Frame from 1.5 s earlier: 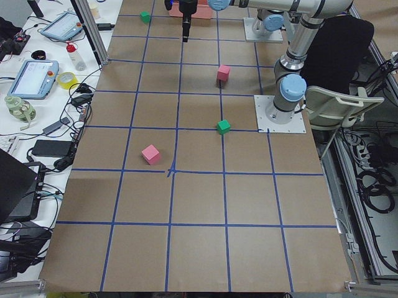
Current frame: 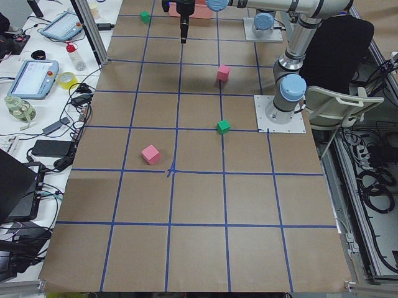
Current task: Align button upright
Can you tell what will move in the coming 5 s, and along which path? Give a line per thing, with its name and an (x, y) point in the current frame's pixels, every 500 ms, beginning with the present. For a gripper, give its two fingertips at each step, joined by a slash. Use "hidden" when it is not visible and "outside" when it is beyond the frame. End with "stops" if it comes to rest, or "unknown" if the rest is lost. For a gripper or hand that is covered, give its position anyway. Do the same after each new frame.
robot's right gripper: outside outside (187, 2)/outside (189, 4)/outside (188, 6)/outside (187, 8)/(189, 1) (188, 9)/(189, 2) (190, 10)/(191, 4) (190, 8)/(190, 5) (188, 4)/(189, 0) outside

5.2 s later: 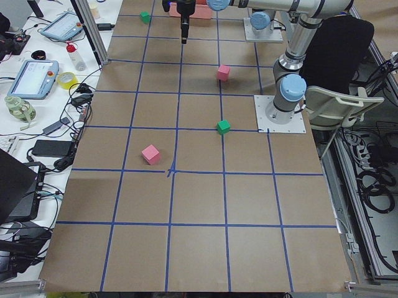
robot's left gripper: (184, 44)/(184, 32) (184, 44)/(184, 32) (184, 44)/(184, 32) (184, 44)/(184, 32) (184, 44)/(184, 32) (184, 44)/(184, 32) (184, 44)/(184, 32) (184, 44)/(184, 32) (184, 44)/(184, 32) (185, 45)/(185, 33) (189, 52)/(188, 40)
robot's right gripper: outside (173, 7)/(174, 4) (177, 38)/(178, 34) (179, 58)/(179, 54) (180, 62)/(180, 59) (182, 63)/(182, 60) (182, 62)/(181, 55) (180, 37)/(180, 29) outside outside outside

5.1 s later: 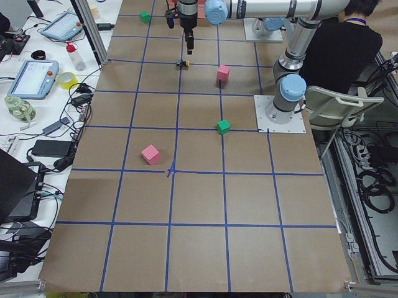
yellow push button: (183, 63) (183, 63) (183, 63) (183, 63) (183, 63) (183, 63) (182, 62) (182, 60) (181, 56) (180, 50) (177, 51)
robot's left gripper: (190, 54)/(188, 42) (192, 59)/(189, 47) (193, 60)/(190, 48) (191, 60)/(188, 48) (189, 62)/(186, 50) (187, 68)/(186, 56) (187, 69)/(188, 59) (186, 64)/(187, 60) (181, 57)/(182, 53) (185, 51)/(184, 46) (183, 47)/(178, 44)

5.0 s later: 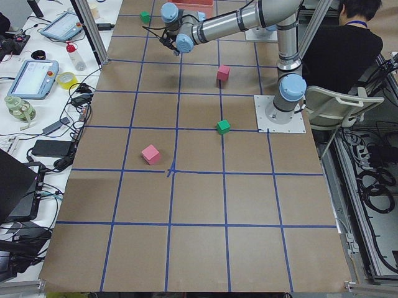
yellow push button: (177, 51) hidden hidden hidden hidden (180, 58) stops
robot's left gripper: (184, 47)/(179, 44) (180, 47)/(174, 45) (184, 52)/(178, 51) (185, 54)/(180, 52) (187, 54)/(177, 50) (180, 47)/(168, 38) (180, 35)/(173, 21) (185, 43)/(184, 31) (192, 39)/(191, 27) (191, 37)/(192, 25) (187, 35)/(190, 23)

